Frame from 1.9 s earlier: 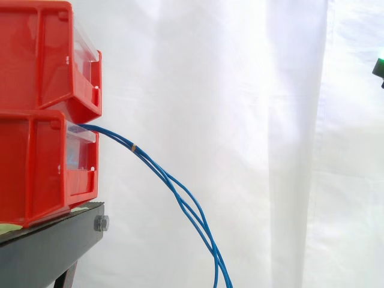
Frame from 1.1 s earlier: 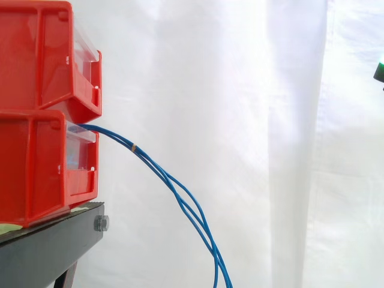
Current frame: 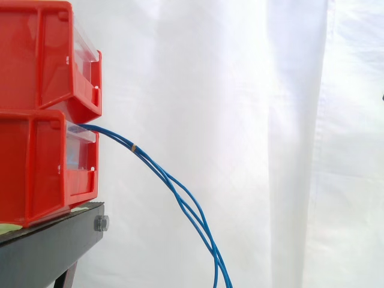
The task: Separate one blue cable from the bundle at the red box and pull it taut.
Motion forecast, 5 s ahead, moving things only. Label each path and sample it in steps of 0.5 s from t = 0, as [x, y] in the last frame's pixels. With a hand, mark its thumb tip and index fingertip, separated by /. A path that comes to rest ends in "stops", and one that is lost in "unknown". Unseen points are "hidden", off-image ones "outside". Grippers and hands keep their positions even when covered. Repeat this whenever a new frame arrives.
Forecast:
five-fingered robot hand: outside [383, 71]/[325, 121] [342, 104]/[263, 151] [310, 105]/[237, 148] [273, 130]/[204, 172] [231, 172]/[166, 213] [202, 185]/[139, 231] [197, 168]/[136, 221] [193, 159]/[133, 227] [193, 158]/[138, 224] [189, 155]/[144, 209]

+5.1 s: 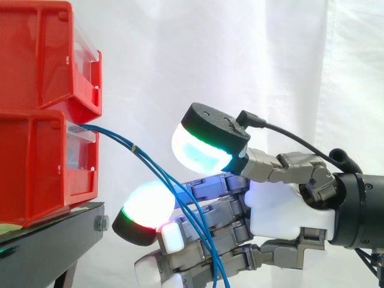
blue cable with tape marker: [179, 183] [186, 178] [193, 172] [202, 161] [198, 164] [186, 175] [193, 167] [197, 165] [198, 167] [197, 169] [196, 171]
bundle of blue cables: [172, 187] [179, 182] [185, 178] [193, 171] [190, 173] [179, 181] [183, 176] [187, 174] stops
five-fingered robot hand: [188, 154]/[145, 205] [186, 141]/[146, 191] [184, 128]/[147, 176] [179, 125]/[148, 165] [172, 128]/[144, 166] [165, 135]/[137, 174] [157, 133]/[133, 161] [159, 133]/[137, 159] [161, 132]/[140, 161] stops

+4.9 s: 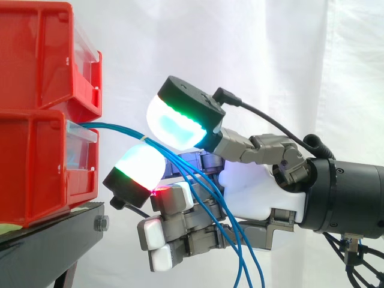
five-fingered robot hand: [164, 130]/[142, 163] [162, 137]/[142, 162] [162, 136]/[141, 162] [162, 127]/[140, 160] [163, 141]/[141, 160] [164, 131]/[141, 160] [160, 127]/[142, 159] [160, 136]/[143, 158] [167, 143]/[144, 158] [173, 139]/[145, 158] [163, 116]/[143, 160]

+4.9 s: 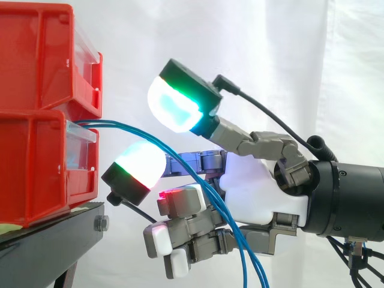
blue cable with tape marker: [194, 175] [198, 178] [184, 177] [192, 179] [219, 178] [211, 181] [209, 172] [219, 162] [221, 161] [224, 154] [228, 148]
bundle of blue cables: [191, 173] [188, 176] [176, 184] [181, 181] [179, 182] stops
five-fingered robot hand: [165, 112]/[143, 160] [157, 133]/[144, 160] [168, 154]/[147, 166] [168, 112]/[148, 167] [169, 134]/[162, 163] [179, 143]/[164, 164] [184, 140]/[168, 158] [178, 114]/[169, 148] [178, 120]/[173, 147] [179, 113]/[172, 138] [179, 107]/[173, 129]

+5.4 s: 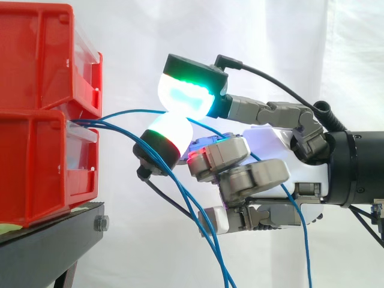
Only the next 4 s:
blue cable with tape marker: [233, 143] [223, 138] [225, 148] [240, 131] [257, 127] [264, 126] stops
five-fingered robot hand: [181, 105]/[174, 127] [182, 109]/[176, 131] [190, 123]/[184, 144] [210, 110]/[205, 132] [245, 113]/[240, 134] [259, 114]/[254, 134] stops

